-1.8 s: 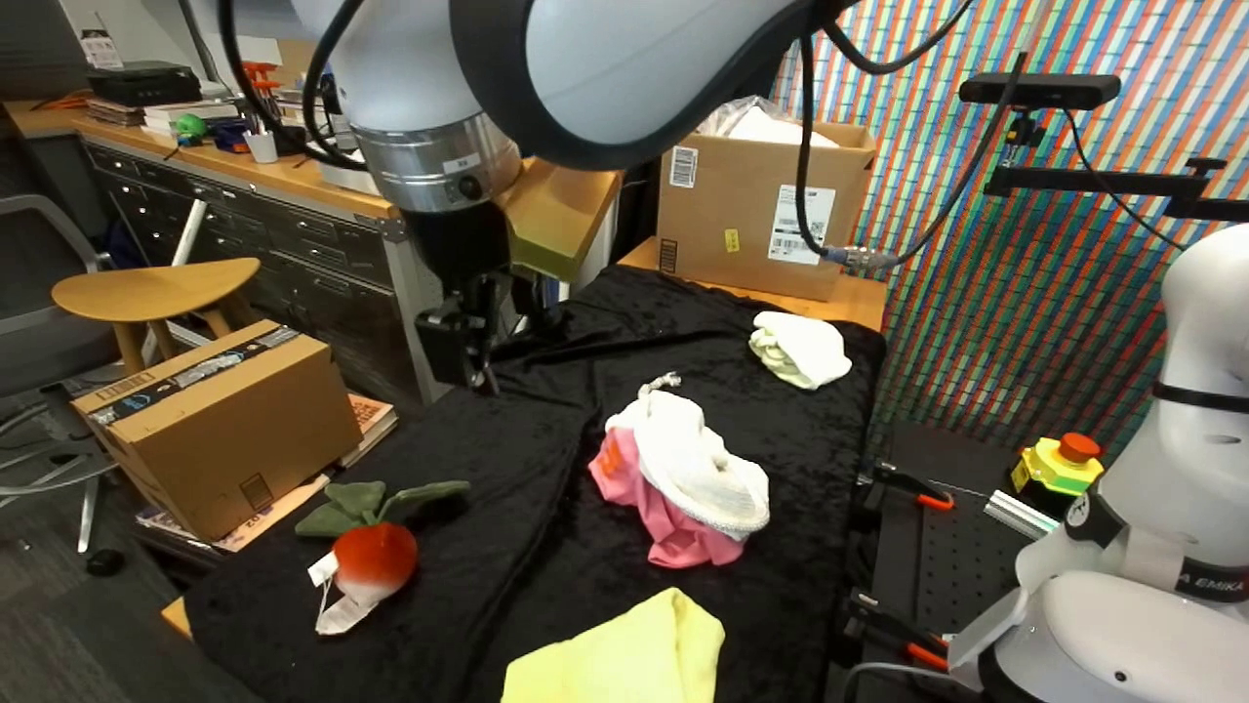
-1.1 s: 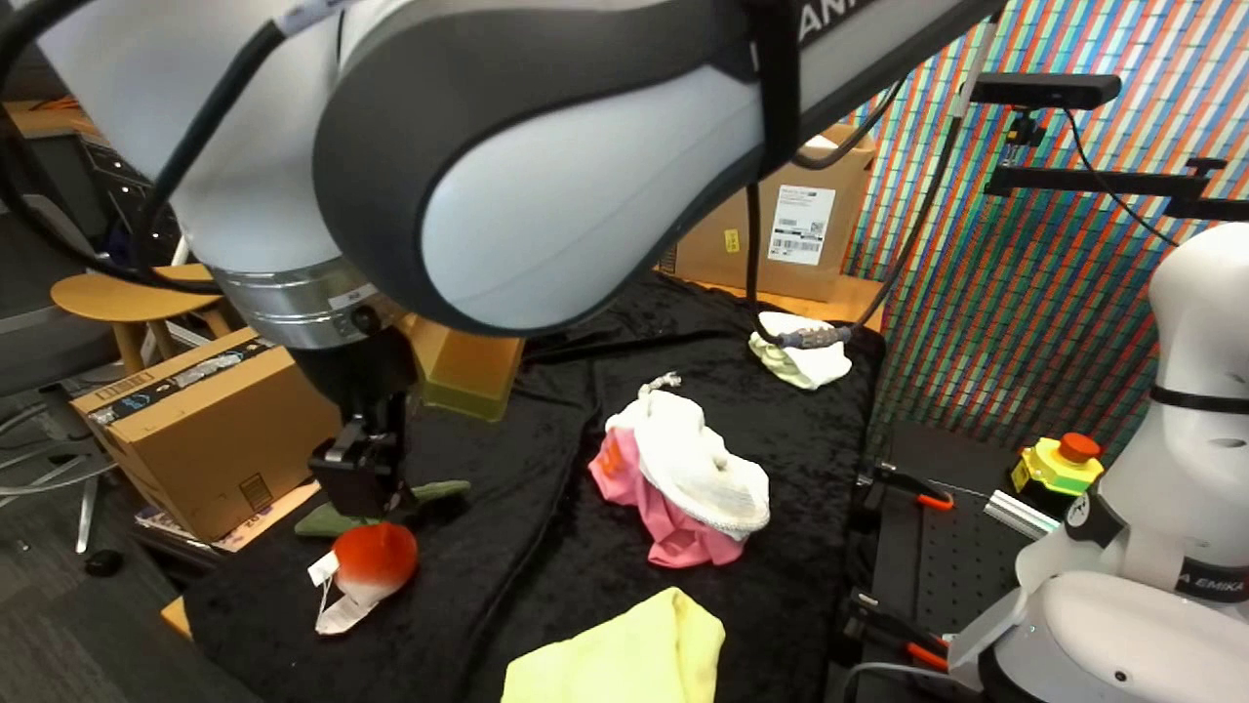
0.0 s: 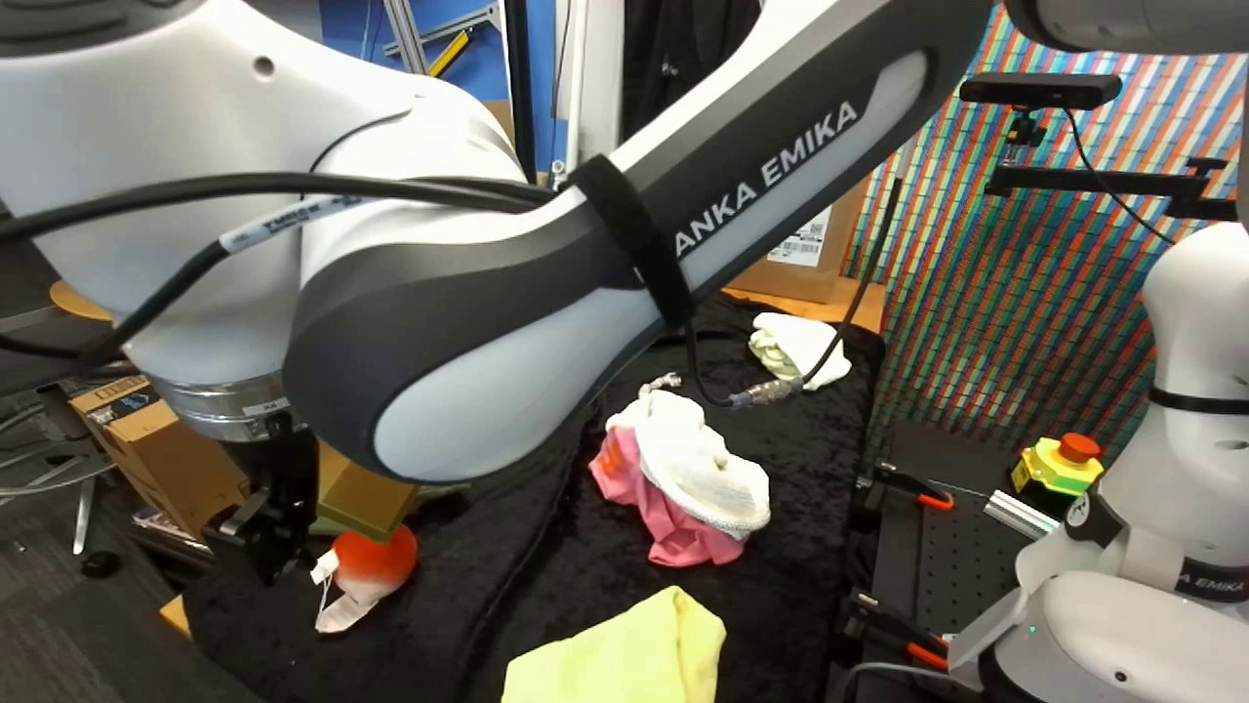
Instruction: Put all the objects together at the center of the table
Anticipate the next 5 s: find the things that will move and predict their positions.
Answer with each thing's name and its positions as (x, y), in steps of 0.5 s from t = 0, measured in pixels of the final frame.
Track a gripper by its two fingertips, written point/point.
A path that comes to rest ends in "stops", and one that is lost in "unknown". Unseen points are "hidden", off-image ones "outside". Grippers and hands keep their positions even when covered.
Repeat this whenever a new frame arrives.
red radish plush toy: (375, 543) (375, 543) (375, 543) (375, 543) (375, 543) (375, 543) (376, 543) (385, 520) (401, 467) (490, 393) (600, 341)
gripper: (370, 457)/(305, 553) (394, 470)/(334, 560) (403, 491)/(348, 579) (391, 511)/(340, 604) (379, 522)/(336, 616) (368, 519)/(330, 613) (378, 518)/(353, 586) (378, 521)/(372, 540) (388, 466)/(384, 476) (468, 384)/(465, 394) (595, 332)/(592, 339)

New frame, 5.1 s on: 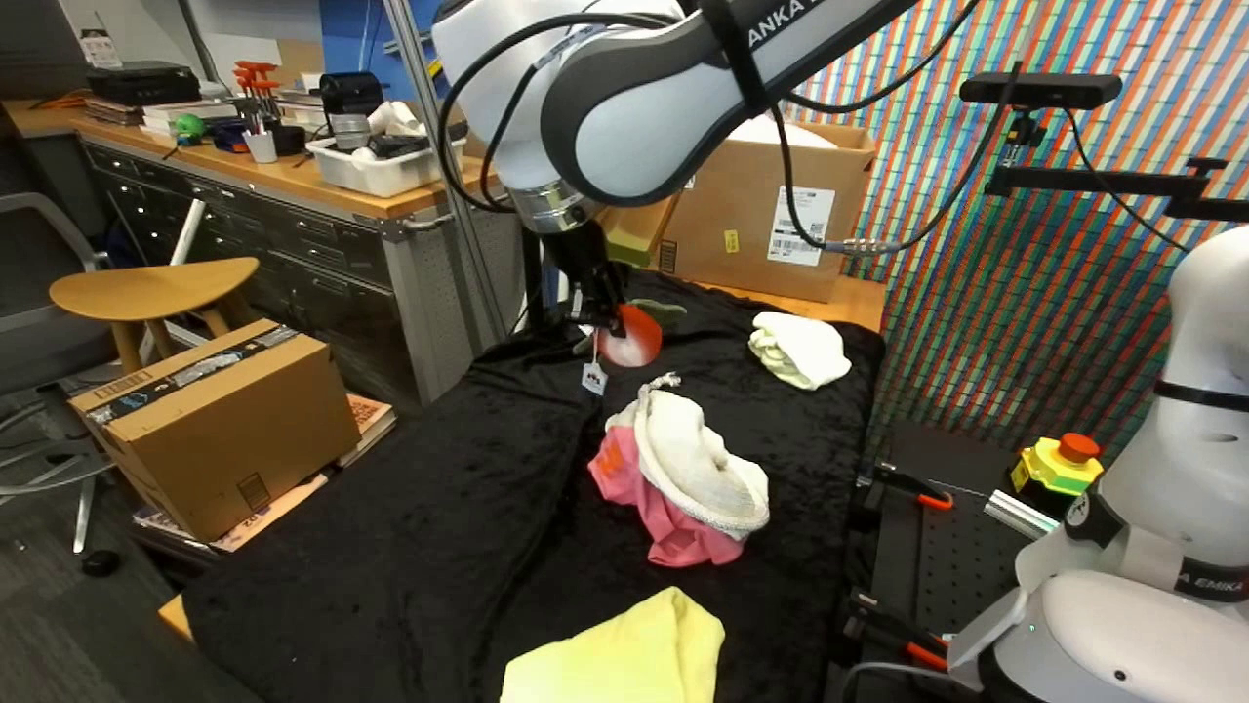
red radish plush toy: (630, 330) (698, 319) (708, 339) (713, 361) (712, 405) (702, 444) (685, 432) (670, 420) (663, 411) stops
white knitted cloth: (693, 461) (693, 461) (693, 461) (693, 461) (692, 464) (689, 465) (679, 456) (668, 447) stops
pink cloth: (665, 500) (665, 500) (665, 500) (665, 500) (665, 502) (665, 502) (656, 492) (647, 481) stops
gripper: (621, 324)/(618, 331) (694, 312)/(691, 318) (705, 314)/(701, 320) (710, 343)/(707, 349) (714, 411)/(710, 417) (701, 435)/(696, 440) (670, 407)/(664, 412) (662, 407)/(656, 412) (666, 407)/(651, 417) (686, 371)/(644, 398) (707, 312)/(657, 336)

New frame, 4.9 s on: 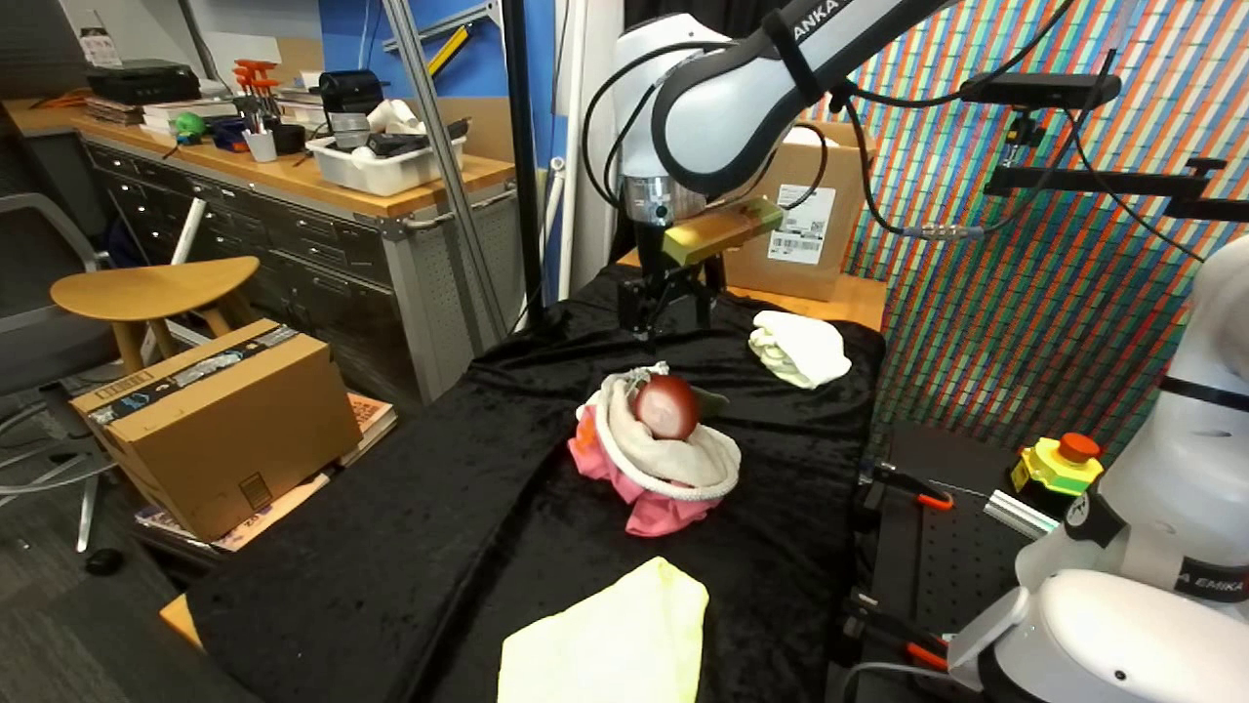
pale green cloth: (800, 350) (800, 350) (800, 350) (800, 350) (800, 350) (800, 350) (800, 350) (800, 350) (796, 343) (775, 323) (734, 303)
gripper: (702, 325)/(653, 351) (723, 291)/(672, 310) (764, 290)/(714, 304) (790, 304)/(740, 318) (807, 325)/(757, 338) (823, 342)/(772, 355) (827, 349)/(782, 359) (814, 358)/(798, 362) (808, 351)/(804, 352) (797, 312)/(793, 313) (765, 268)/(761, 269)

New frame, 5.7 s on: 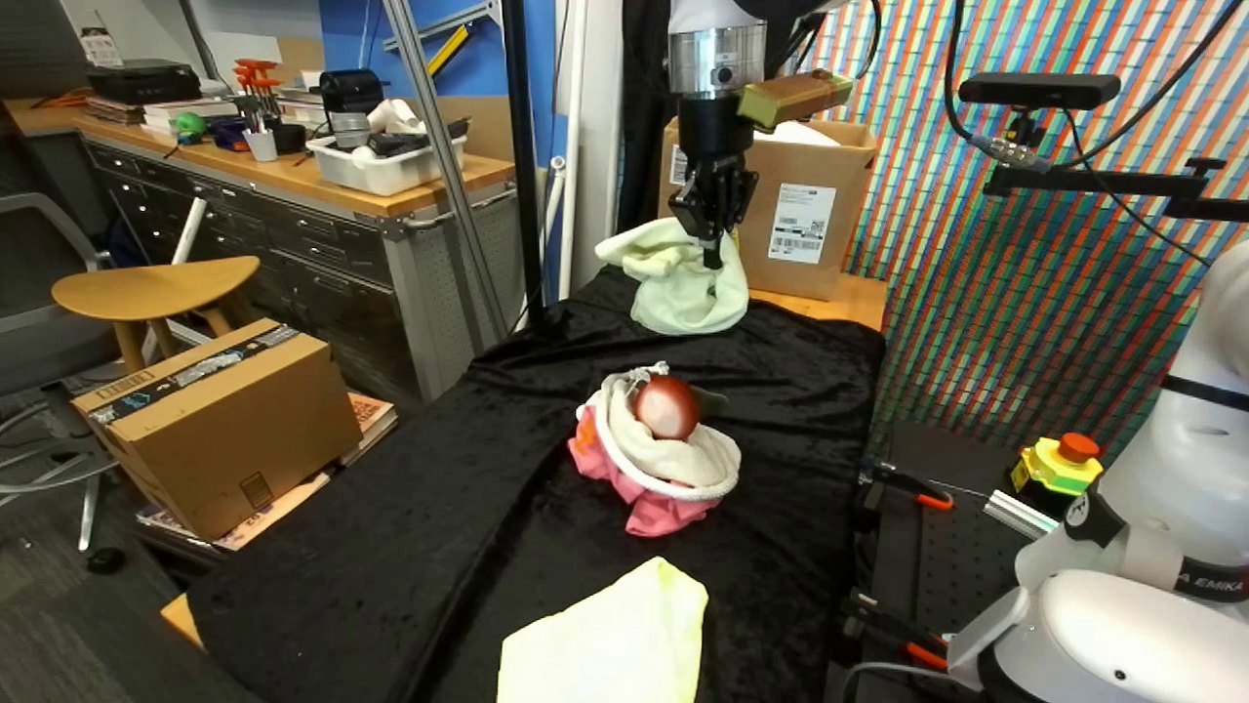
pale green cloth: (679, 275) (657, 324) (650, 382) stops
gripper: (718, 264)/(715, 266) (692, 300)/(689, 303) (693, 369)/(691, 373) (680, 383)/(678, 386) (690, 362)/(687, 365) (684, 370)/(681, 372) (670, 388)/(666, 393) (679, 366)/(652, 395) (683, 310)/(639, 351) (666, 320)/(616, 362) (668, 390)/(623, 450)

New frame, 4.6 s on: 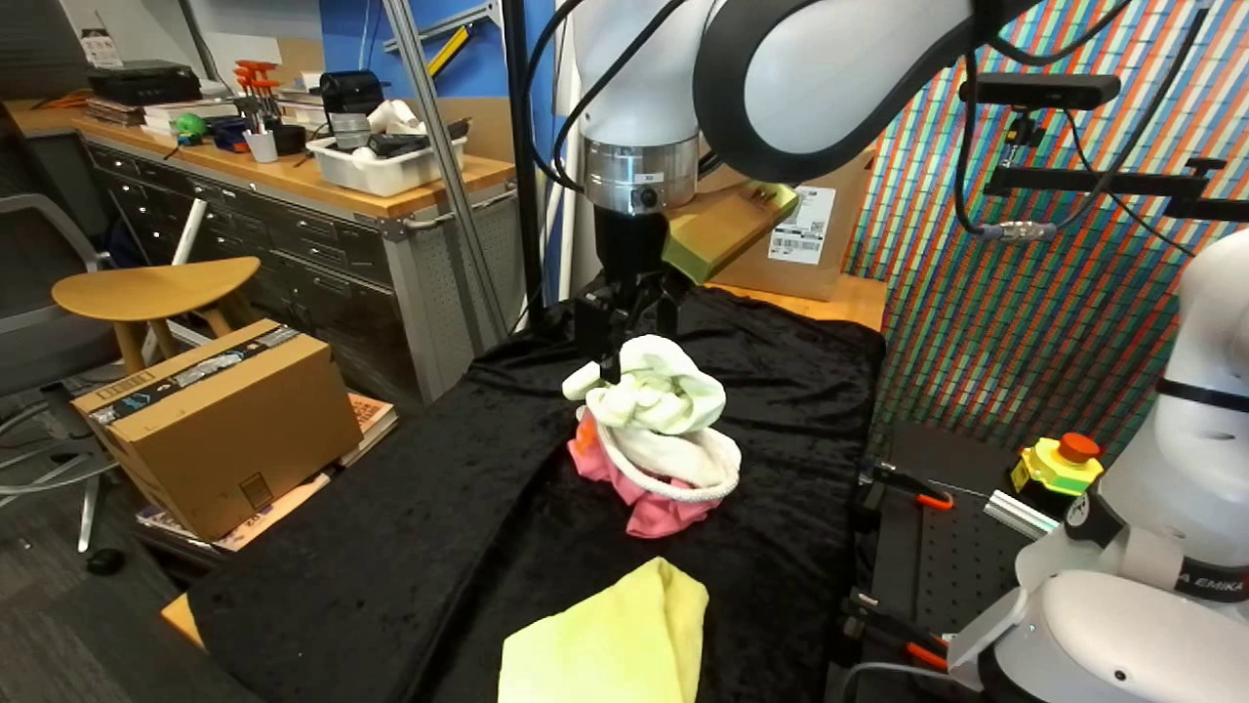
gripper: (663, 332)/(613, 376) (672, 406)/(629, 470) (684, 466)/(648, 540) (680, 491)/(636, 559) (662, 507)/(614, 569) (667, 520)/(620, 582) (673, 530)/(628, 592) (680, 538)/(638, 598) (676, 556)/(653, 590) (667, 568)/(662, 576) (658, 548)/(655, 552)

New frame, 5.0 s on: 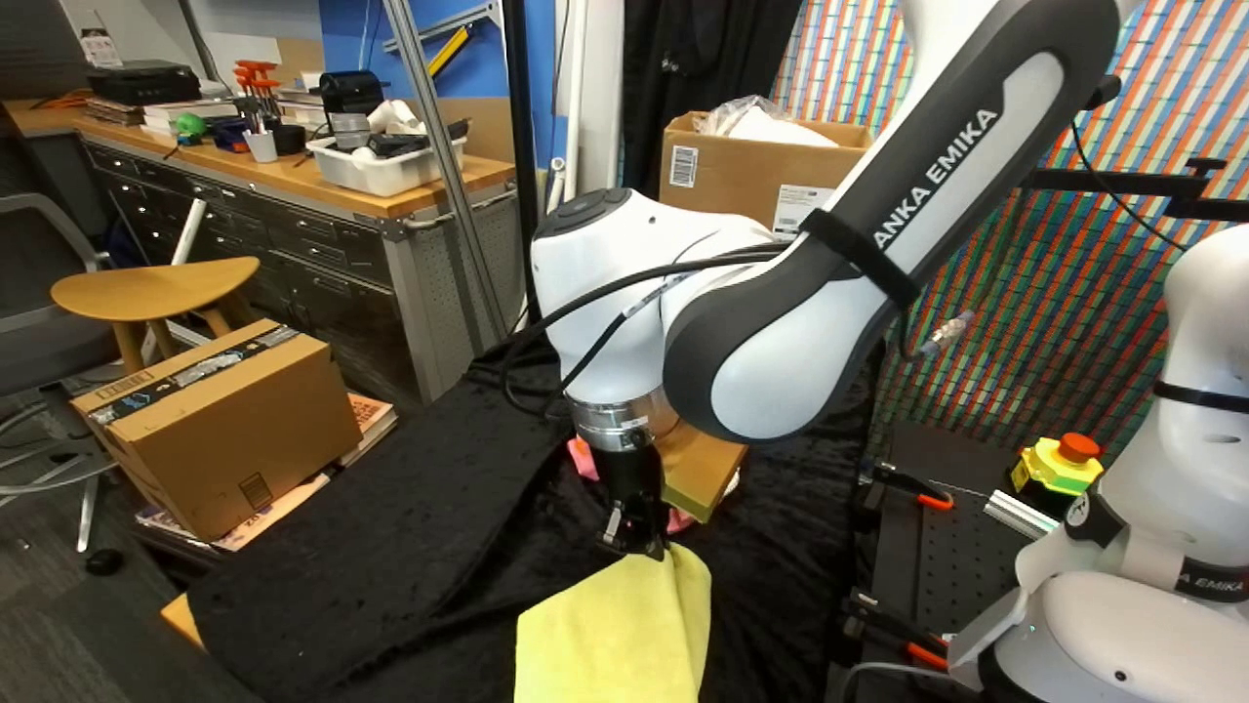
pale green cloth: hidden (648, 387) (648, 387) (654, 385) (673, 388) (687, 392) stops
yellow cloth: (619, 639) (609, 600) (587, 503) (599, 423) (625, 396) (640, 405) stops
gripper: (658, 548)/(655, 552) (636, 494)/(633, 498) (614, 411)/(611, 414) (628, 335)/(624, 337) (676, 317)/(672, 319) (696, 337)/(692, 339) (703, 364)/(699, 366) (713, 350)/(696, 360) (746, 299)/(701, 329) (808, 250)/(778, 290) (883, 186)/(890, 227)

